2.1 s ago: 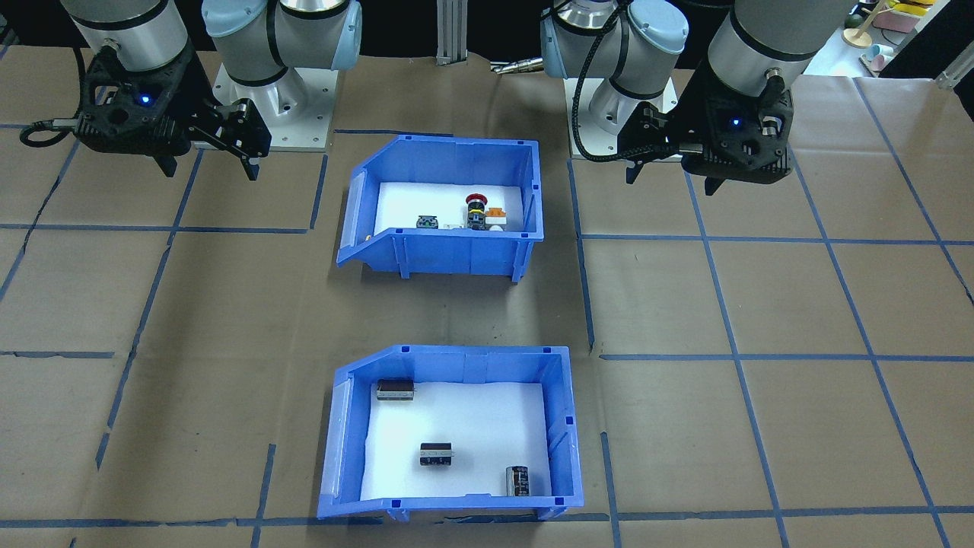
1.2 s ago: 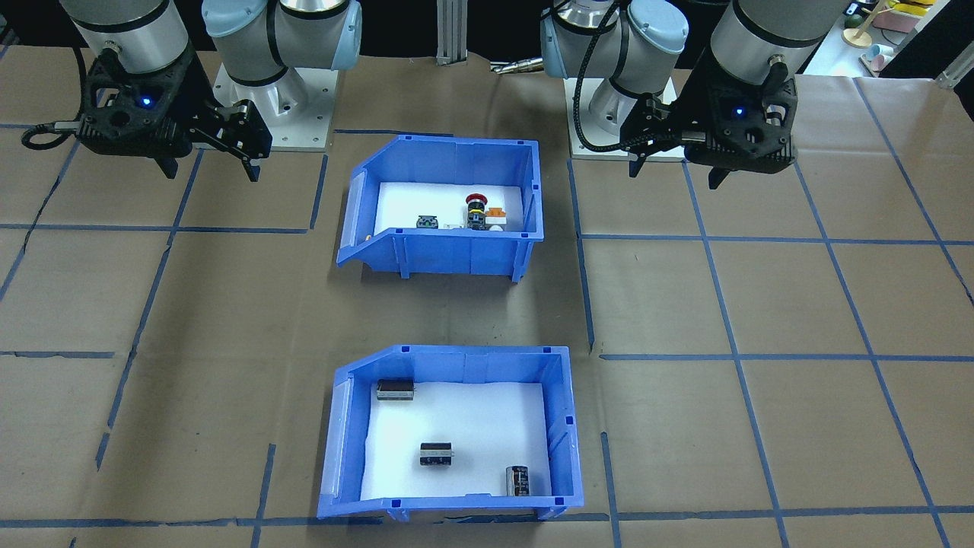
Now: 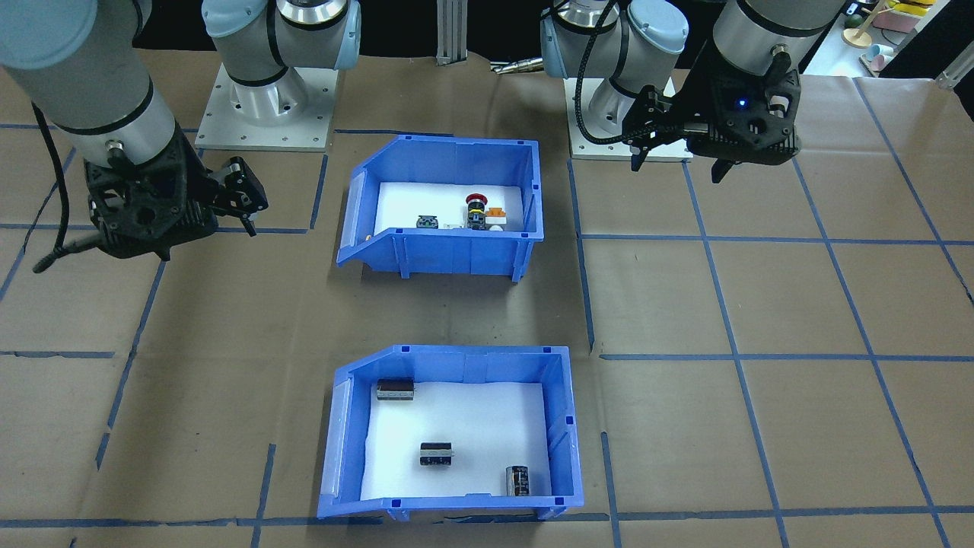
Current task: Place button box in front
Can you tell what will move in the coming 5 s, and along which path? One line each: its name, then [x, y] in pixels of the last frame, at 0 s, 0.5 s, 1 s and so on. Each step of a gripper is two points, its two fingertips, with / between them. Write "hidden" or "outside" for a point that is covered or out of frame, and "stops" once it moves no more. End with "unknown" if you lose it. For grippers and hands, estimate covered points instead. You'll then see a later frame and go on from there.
blue bin with black capacitors: [452, 432] [452, 432] [452, 432] [452, 432] [452, 432] [452, 432] [452, 432] [446, 431] [436, 429] [302, 425] [177, 418]
left gripper: [250, 234]/[256, 230] [277, 273]/[283, 268] [305, 312]/[311, 306] [341, 346]/[347, 340] [405, 367]/[408, 360] [468, 388]/[468, 380] [482, 400]/[482, 393] [474, 394]/[474, 386] [460, 379]/[460, 371] [312, 373]/[313, 365] [174, 363]/[176, 355]
right gripper: [638, 170]/[633, 166] [622, 172]/[617, 167] [607, 173]/[601, 168] [586, 171]/[580, 166] [551, 160]/[546, 155] [516, 149]/[512, 144] [501, 150]/[496, 146] [491, 157]/[488, 151] [481, 163]/[479, 157] [471, 167]/[471, 161] [465, 174]/[465, 168]

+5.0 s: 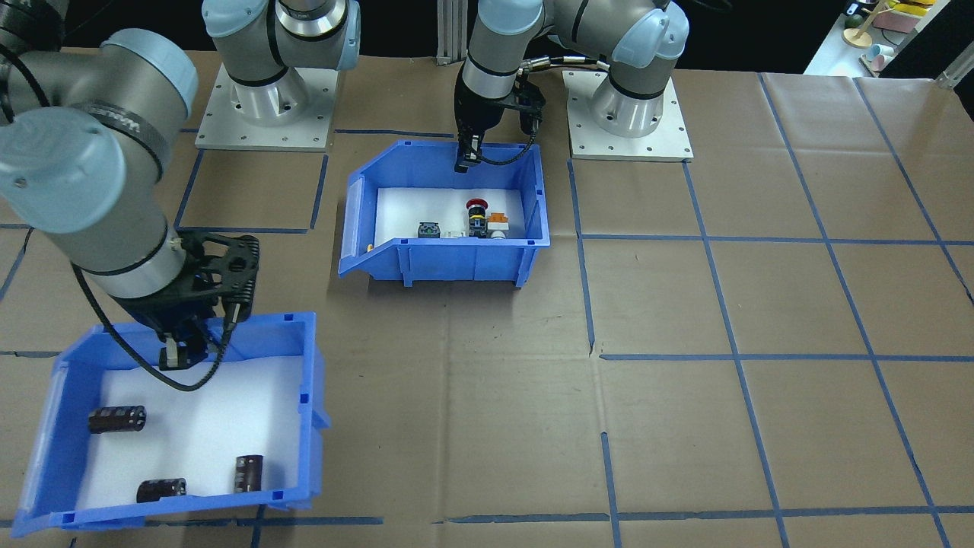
blue bin with push buttons: [447, 213] [479, 262] [506, 314] [475, 409] [451, 465] [441, 467] stops
blue bin with black capacitors: [180, 422] [150, 377] [122, 336] [124, 333] [125, 332] [135, 320] [168, 283] [213, 257] [277, 249] [342, 240] [375, 243]
left gripper: [178, 367]/[180, 359] [138, 324]/[140, 317] [101, 284]/[104, 277] [105, 281]/[108, 273] [108, 279]/[111, 271] [120, 266]/[123, 259] [156, 227]/[159, 221] [207, 202]/[210, 196] [282, 197]/[284, 190] [357, 192]/[357, 185] [392, 199]/[392, 192]
right gripper: [463, 170]/[463, 164] [493, 214]/[493, 207] [519, 261]/[519, 254] [496, 360]/[495, 351] [477, 418]/[476, 409] [481, 395]/[480, 386] [526, 320]/[521, 312] [569, 251]/[563, 245] [610, 193]/[605, 188] [652, 135]/[647, 130] [667, 114]/[662, 110]

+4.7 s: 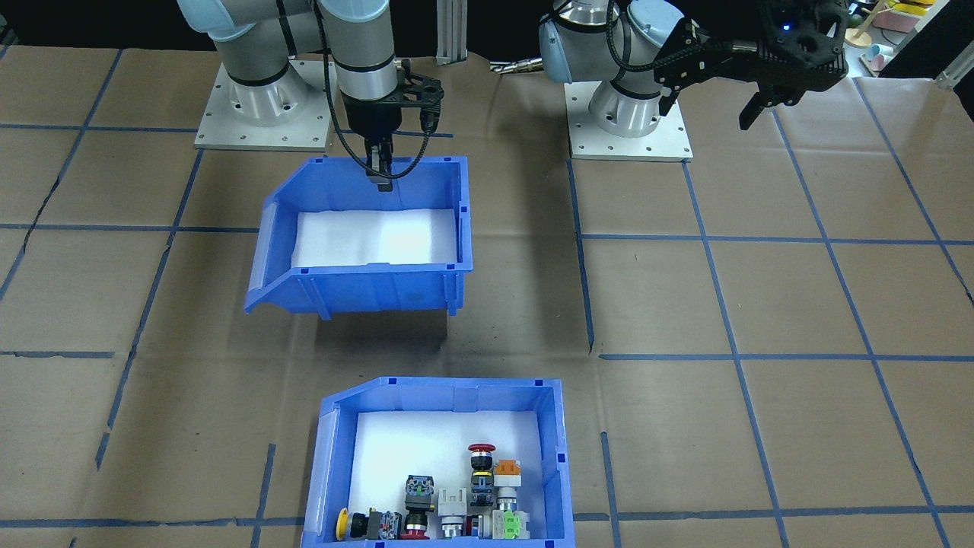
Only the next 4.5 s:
blue bin with black capacitors: [365, 237] [380, 246] [396, 254] stops
left gripper: [383, 190]/[383, 183] [397, 204]/[397, 196] [410, 218]/[410, 210] [365, 216]/[366, 209] [305, 210]/[308, 204] [248, 204]/[253, 200] [249, 212]/[254, 208] [250, 220]/[256, 216] [251, 228]/[257, 224] [251, 228]/[257, 224]

